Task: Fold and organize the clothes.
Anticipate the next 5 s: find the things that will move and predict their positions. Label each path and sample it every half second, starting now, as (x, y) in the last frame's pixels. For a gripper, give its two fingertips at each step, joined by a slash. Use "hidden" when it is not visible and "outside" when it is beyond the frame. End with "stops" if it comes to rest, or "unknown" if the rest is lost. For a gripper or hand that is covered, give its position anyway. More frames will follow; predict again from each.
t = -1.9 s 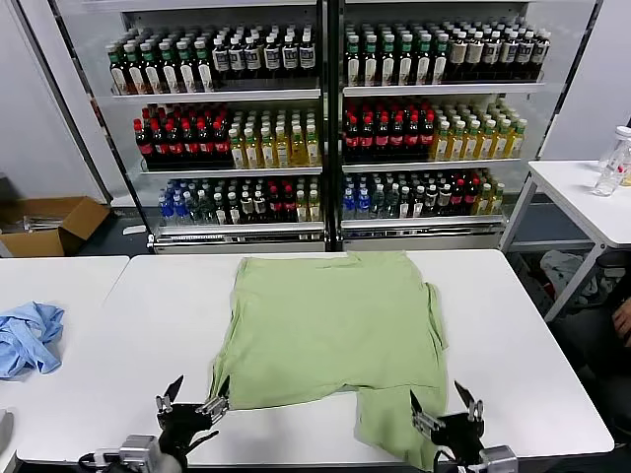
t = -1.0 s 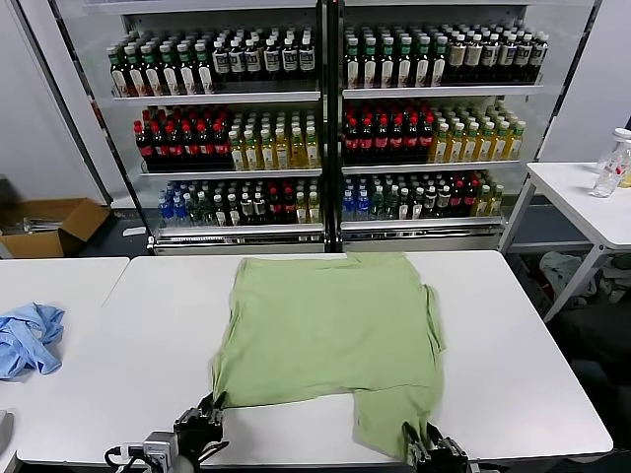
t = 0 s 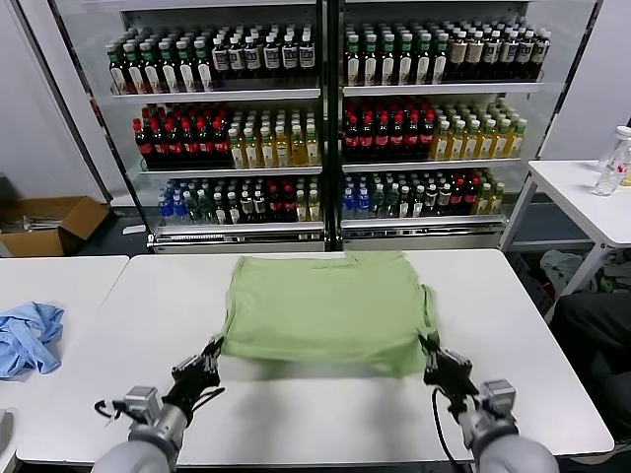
light green shirt: (332, 312) (328, 305) (329, 306) (329, 306) (331, 314) (335, 342) (337, 355) stops
robot's left gripper: (222, 336)/(224, 336) (229, 318)/(236, 319) (212, 333)/(241, 335) (222, 341)/(241, 342) (228, 348)/(230, 349) (224, 390)/(227, 390) (189, 369)/(217, 370) (198, 311)/(235, 313) (213, 295)/(246, 295) (232, 301)/(246, 301) (242, 296)/(244, 295)
robot's right gripper: (414, 319)/(412, 319) (408, 306)/(395, 310) (443, 325)/(410, 333) (430, 346)/(411, 350) (428, 364)/(425, 364) (451, 378)/(437, 381) (456, 315)/(421, 322) (426, 264)/(393, 270) (417, 271)/(387, 275) (408, 281)/(395, 282) (401, 276)/(399, 276)

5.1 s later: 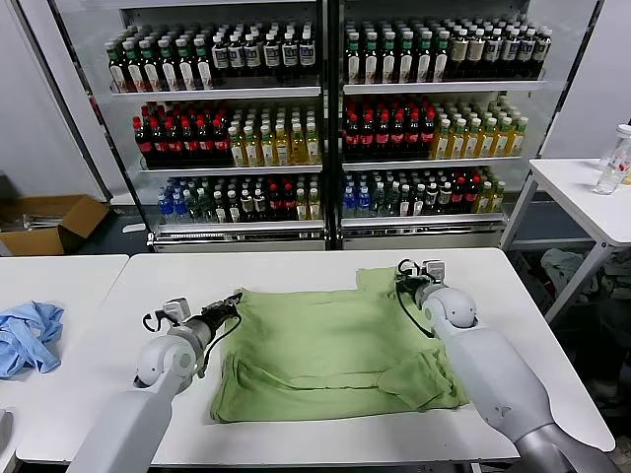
light green shirt: (339, 353) (341, 352) (346, 369) (344, 374) (344, 374) (328, 373) (218, 360) (250, 359) (267, 359) stops
robot's left gripper: (241, 293)/(243, 292) (233, 291)/(234, 290) (239, 336)/(241, 336) (224, 349)/(241, 351) (233, 367)/(254, 370) (225, 367)/(227, 368) (116, 335)/(119, 334) (216, 323)/(217, 322) (278, 321)/(287, 318) (224, 327)/(255, 322) (200, 354)/(234, 350)
robot's right gripper: (402, 272)/(400, 272) (423, 272)/(421, 272) (447, 320)/(444, 320) (464, 333)/(439, 335) (476, 334)/(436, 338) (482, 328)/(441, 332) (481, 325)/(440, 328) stops

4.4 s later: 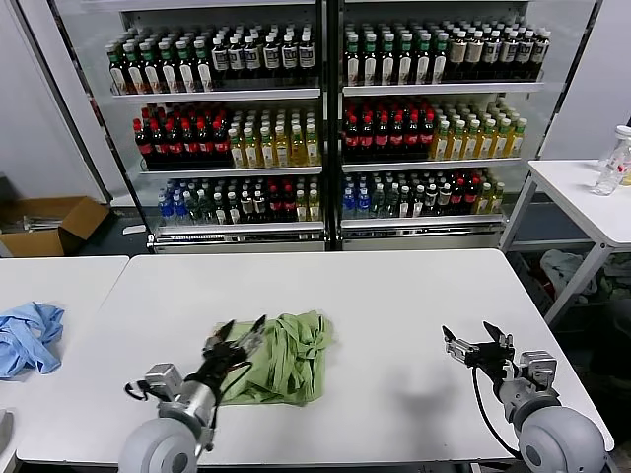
light green shirt: (269, 360) (270, 360) (270, 360) (235, 354) (142, 333) (163, 328) (256, 327) (285, 330) (282, 329) (294, 326) (321, 320)
robot's left gripper: (242, 320)/(268, 315) (198, 351)/(235, 347) (222, 357)/(236, 353) (214, 338)/(216, 337) (109, 301)/(111, 300) (190, 318)/(193, 318) (304, 318)/(307, 318) (310, 287)/(334, 287) (211, 295)/(247, 288) (183, 306)/(219, 297) (183, 308)/(220, 300)
robot's right gripper: (482, 326)/(442, 329) (481, 325)/(441, 328) (485, 322)/(445, 325) (489, 320)/(448, 323) (486, 316)/(445, 318) (484, 311)/(442, 314) (474, 307)/(433, 312) (432, 308)/(395, 310) (351, 326)/(319, 325) (332, 329)/(318, 329) (374, 313)/(369, 313)

